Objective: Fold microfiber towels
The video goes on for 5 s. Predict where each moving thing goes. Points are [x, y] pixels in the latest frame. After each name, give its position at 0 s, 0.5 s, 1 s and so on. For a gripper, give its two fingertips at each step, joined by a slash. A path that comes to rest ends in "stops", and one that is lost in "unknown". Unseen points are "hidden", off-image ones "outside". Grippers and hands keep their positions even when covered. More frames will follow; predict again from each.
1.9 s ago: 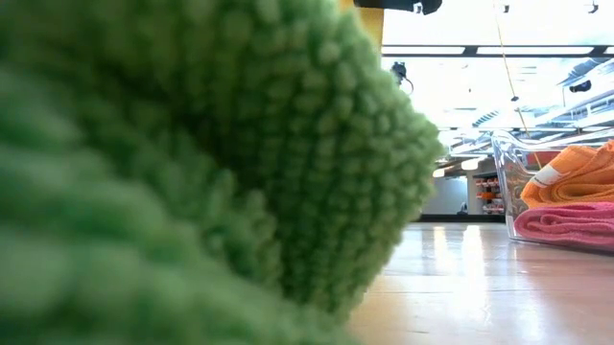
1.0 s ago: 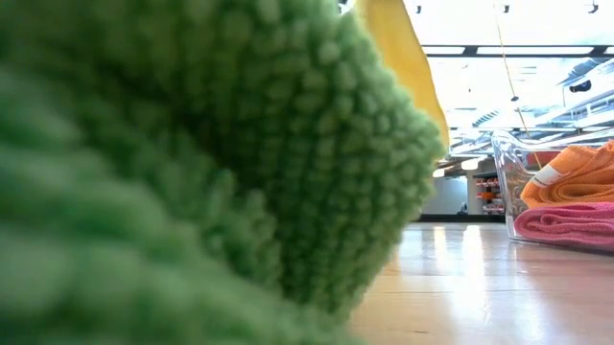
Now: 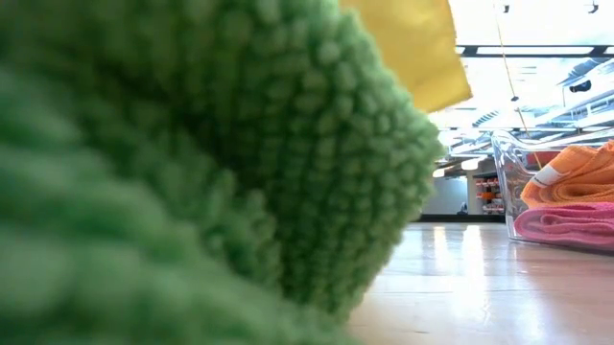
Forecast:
yellow microfiber towel: [369, 43] hidden [350, 222] [350, 224] [354, 224] [357, 220] [357, 218] [357, 218] [359, 218] [363, 218] [370, 221]
robot's left gripper: [331, 24]/[334, 16] outside outside [314, 58]/[314, 54] [346, 102]/[348, 101] [382, 153]/[386, 154] [396, 195]/[406, 199] [388, 220]/[395, 225] [386, 193]/[387, 194] [346, 157]/[346, 157] [329, 158]/[329, 158]
robot's right gripper: outside outside [335, 23]/[335, 24] [359, 113]/[359, 113] [368, 124]/[368, 124] [391, 140]/[393, 141] [388, 138]/[392, 140] [387, 129]/[389, 133] [395, 123]/[393, 130] [397, 126]/[390, 133] [399, 147]/[386, 152]

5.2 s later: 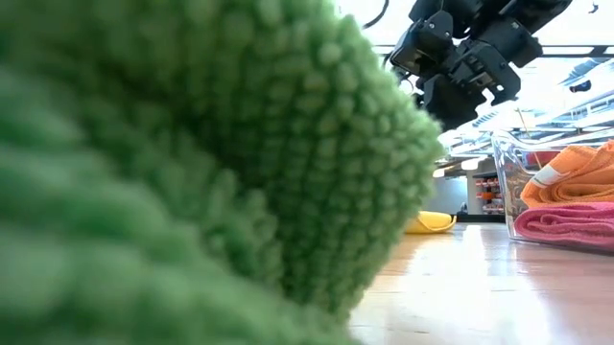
yellow microfiber towel: [374, 222] [367, 223] [356, 224] [352, 229] [358, 230] [369, 230] stops
green microfiber towel: [192, 172] [192, 172] [195, 171] [203, 165] stops
robot's left gripper: [304, 167]/[304, 167] [211, 177]/[209, 177] [157, 201]/[156, 200] [179, 202]/[173, 200] [200, 171]/[187, 162] [255, 142]/[249, 127] [302, 155]/[303, 152] [263, 204]/[258, 203] [204, 175]/[195, 166] [200, 183]/[184, 184] [183, 184]/[178, 184]
robot's right gripper: [401, 148]/[387, 152] [404, 132]/[388, 139] [407, 164]/[405, 172] [402, 183]/[401, 186] [406, 228]/[405, 225] [387, 199]/[391, 193] [375, 192]/[368, 196] [424, 197]/[407, 204] [426, 203]/[411, 206] [420, 198]/[406, 202] [417, 191]/[402, 196]

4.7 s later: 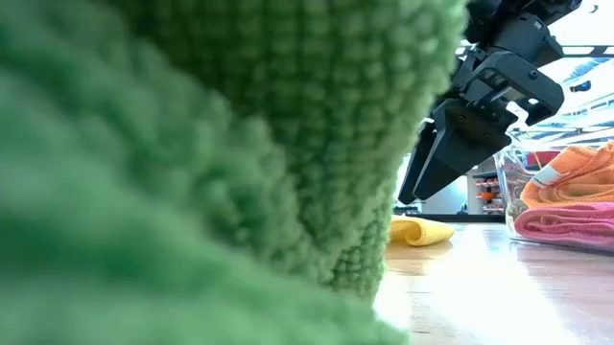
yellow microfiber towel: [366, 230] [368, 230] [368, 230] [373, 218] [398, 190] [397, 201] [393, 209] [393, 216] [393, 216] [393, 220] [393, 223]
robot's left gripper: [190, 183]/[175, 184] [189, 174]/[187, 174] [189, 152]/[186, 151] [185, 151]/[181, 150] [200, 154]/[196, 154] [261, 154]/[260, 155] [280, 179]/[280, 180] [278, 189]/[278, 190] [278, 191]/[278, 192] [277, 201]/[278, 205] [278, 191]/[277, 194]
robot's right gripper: [420, 196]/[405, 200] [414, 189]/[398, 190] [415, 243]/[395, 228] [410, 234]/[408, 233] [434, 142]/[433, 143] [412, 166]/[411, 166] [405, 180]/[405, 180] [410, 200]/[409, 200] [408, 199]/[407, 199] [408, 200]/[402, 196] [407, 189]/[399, 186]

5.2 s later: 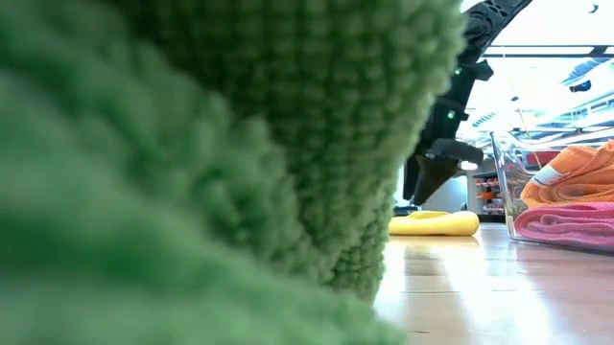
yellow microfiber towel: [393, 223] [393, 223] [393, 222] [393, 215] [394, 218] [395, 221] [395, 221] [395, 221] [394, 221] [383, 221] [371, 220]
robot's left gripper: [281, 191]/[280, 194] [280, 191]/[278, 194] [279, 192]/[278, 194] [271, 193]/[270, 195] [271, 193]/[270, 195] [287, 186]/[288, 190] [282, 196]/[286, 197] [282, 205]/[284, 206] [278, 205]/[278, 205] [264, 194]/[264, 194] [253, 198]/[253, 198]
robot's right gripper: [417, 202]/[407, 197] [433, 221]/[423, 211] [428, 216]/[426, 214] [409, 194]/[409, 194] [420, 211]/[418, 209] [425, 205]/[422, 196] [421, 203]/[418, 193] [417, 202]/[415, 193] [416, 202]/[414, 193] [414, 201]/[412, 192] [408, 201]/[407, 193]

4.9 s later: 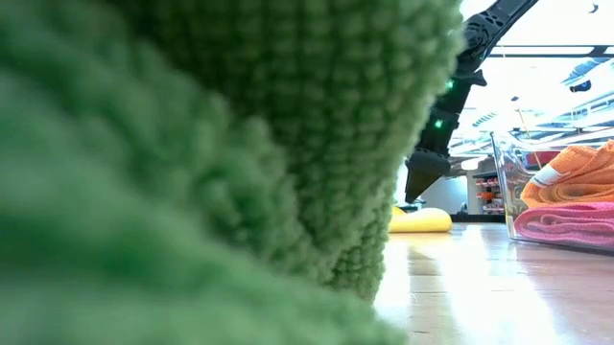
robot's left gripper: [252, 198]/[252, 198] [253, 194]/[256, 197] [262, 196]/[258, 198] [265, 192]/[259, 195] [258, 138]/[256, 138] [226, 125]/[224, 125] [231, 114]/[230, 113] [210, 115]/[208, 114] [213, 113]/[212, 113] [227, 112]/[227, 112] [218, 113]/[217, 113]
robot's right gripper: [409, 200]/[409, 191] [392, 197]/[390, 192] [381, 192]/[376, 191] [364, 189]/[364, 190] [342, 219]/[350, 217] [355, 230]/[352, 229] [375, 199]/[362, 195] [369, 211]/[377, 210] [388, 225]/[386, 220] [375, 199]/[367, 192] [354, 221]/[364, 218]

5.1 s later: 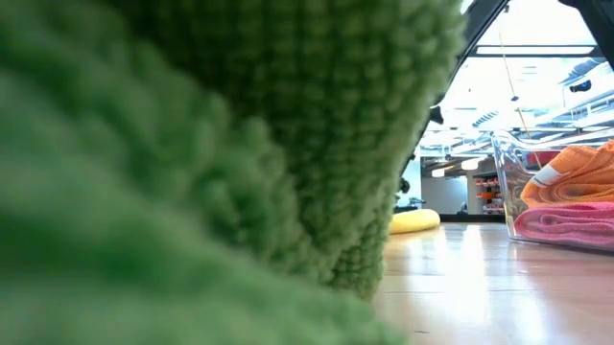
yellow microfiber towel: [366, 222] [383, 223] [398, 224] [398, 224] [398, 224] [398, 224] [390, 224] [377, 223] [377, 224] stops
robot's left gripper: [216, 113]/[215, 113] [212, 113]/[212, 113] [214, 113]/[214, 113] [215, 113]/[215, 113] [214, 112]/[214, 112] [215, 111]/[215, 111] [215, 111]/[215, 111] [215, 111]/[214, 111] [215, 111]/[214, 111] [203, 111]/[203, 111] [229, 128]/[228, 128]
robot's right gripper: [353, 225]/[365, 223] [361, 229]/[353, 226] [342, 165]/[333, 166] [330, 207]/[324, 202] [336, 212]/[333, 208] [342, 221]/[341, 220] [331, 207]/[331, 207] [291, 161]/[291, 161] [291, 223]/[291, 223] [308, 168]/[307, 170] [326, 183]/[326, 183]

